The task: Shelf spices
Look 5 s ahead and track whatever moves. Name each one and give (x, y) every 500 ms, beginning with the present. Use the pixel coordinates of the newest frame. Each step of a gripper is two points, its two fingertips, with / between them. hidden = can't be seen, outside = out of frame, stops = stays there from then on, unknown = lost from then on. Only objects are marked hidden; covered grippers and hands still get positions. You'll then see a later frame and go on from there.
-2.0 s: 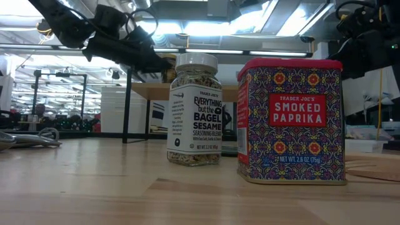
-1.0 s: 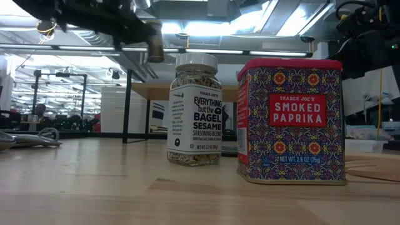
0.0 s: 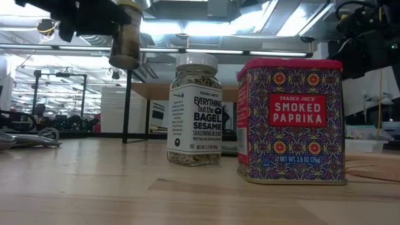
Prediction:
brown spice canister with yellow lid: (127, 34) (143, 79) (160, 101) (173, 115) stops
robot's left gripper: (124, 30)/(129, 22) (139, 72)/(147, 65) (164, 97)/(176, 95) (169, 105)/(186, 103) (169, 105)/(187, 103) (176, 89)/(194, 86) (178, 76)/(196, 74) (182, 57)/(200, 56) (179, 22)/(207, 22) (176, 22)/(204, 11) (170, 25)/(196, 29)

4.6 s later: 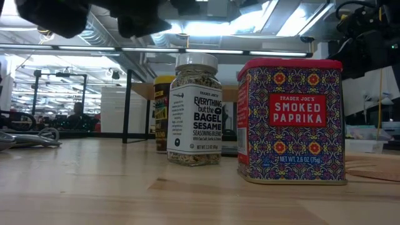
green black pepper tin: hidden hidden hidden hidden hidden hidden hidden (186, 47) hidden hidden (84, 63)
robot's left gripper: (171, 27)/(200, 15) (169, 25)/(194, 31) (164, 50)/(181, 47) (170, 63)/(181, 60) (183, 74)/(192, 71) (186, 75)/(193, 74) (189, 74)/(191, 73) (188, 44)/(190, 42) (144, 8)/(145, 5) (119, 0)/outside (109, 35)/(108, 27)
robot's right gripper: (306, 72)/(301, 77) (306, 72)/(301, 77) (306, 72)/(300, 77) (303, 47)/(297, 59) (302, 28)/(296, 45) (302, 29)/(296, 46) (302, 29)/(296, 46) (302, 30)/(296, 46) (309, 25)/(296, 44) (313, 25)/(297, 45) (322, 23)/(300, 45)

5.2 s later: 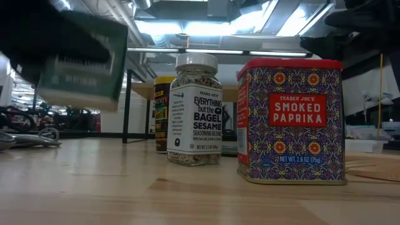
green black pepper tin: (84, 63) (103, 106) (123, 119) (127, 121) stops
robot's left gripper: (108, 68)/(107, 61) (119, 109)/(120, 106) (138, 123)/(141, 124) (137, 128)/(140, 129) (145, 94)/(152, 93) (163, 36)/(172, 30) outside outside outside outside outside
robot's right gripper: (326, 20)/(301, 44) (329, 19)/(302, 43) (331, 31)/(304, 53) (331, 31)/(304, 53) (356, 15)/(315, 47) (364, 9)/(319, 46) outside outside (346, 42)/(293, 78) (340, 100)/(287, 123) (364, 100)/(296, 134)

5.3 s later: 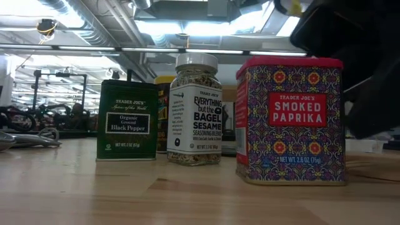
patterned smoked paprika tin: (291, 121) (284, 121) (274, 44) hidden (191, 6) (184, 33) (176, 63) (174, 71) stops
robot's left gripper: outside outside outside outside (145, 15)/(155, 14) (134, 49)/(142, 51) (140, 57)/(150, 63) (144, 63)/(155, 68) (143, 64)/(153, 70) (138, 64)/(148, 69) (137, 62)/(147, 67)
robot's right gripper: (344, 135)/(277, 157) (265, 151)/(242, 151) (256, 77)/(240, 89) outside outside/(189, 0) (166, 39)/(168, 45) (166, 76)/(168, 80) (165, 77)/(168, 82) (160, 70)/(166, 77) (173, 20)/(176, 33) outside/(171, 16)

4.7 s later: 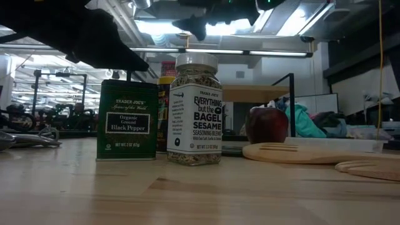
bagel seasoning jar with white lid: (195, 109) (195, 109) (186, 108) (169, 107) (179, 106) (186, 105) (186, 105) (185, 105) (182, 106) (184, 87) hidden
robot's left gripper: (137, 62)/(147, 67) (137, 62)/(147, 66) (133, 56)/(142, 60) (131, 56)/(141, 59) (123, 51)/(130, 52) (120, 49)/(126, 50) stops
robot's right gripper: outside/(173, 23) outside/(176, 27) (177, 53)/(166, 72) (154, 33)/(150, 56) (160, 51)/(155, 75) (182, 10)/(172, 52) (212, 30)/(196, 67) (194, 96)/(185, 112) (182, 126)/(177, 132) (180, 116)/(176, 123) outside

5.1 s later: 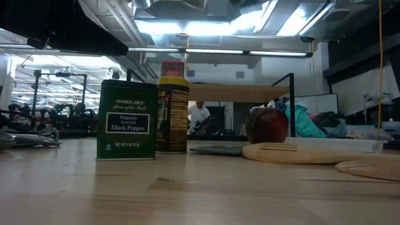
bagel seasoning jar with white lid: hidden (217, 41) (212, 56) (208, 65) (206, 67) (204, 69) stops
robot's right gripper: outside (211, 34)/(214, 41) (206, 64)/(207, 68) (203, 66)/(205, 70) (203, 69)/(206, 73) (200, 65)/(204, 68) (199, 62)/(203, 66) (197, 58)/(201, 62) (191, 26)/(195, 36) (213, 34)/(210, 47) (206, 52)/(200, 59)

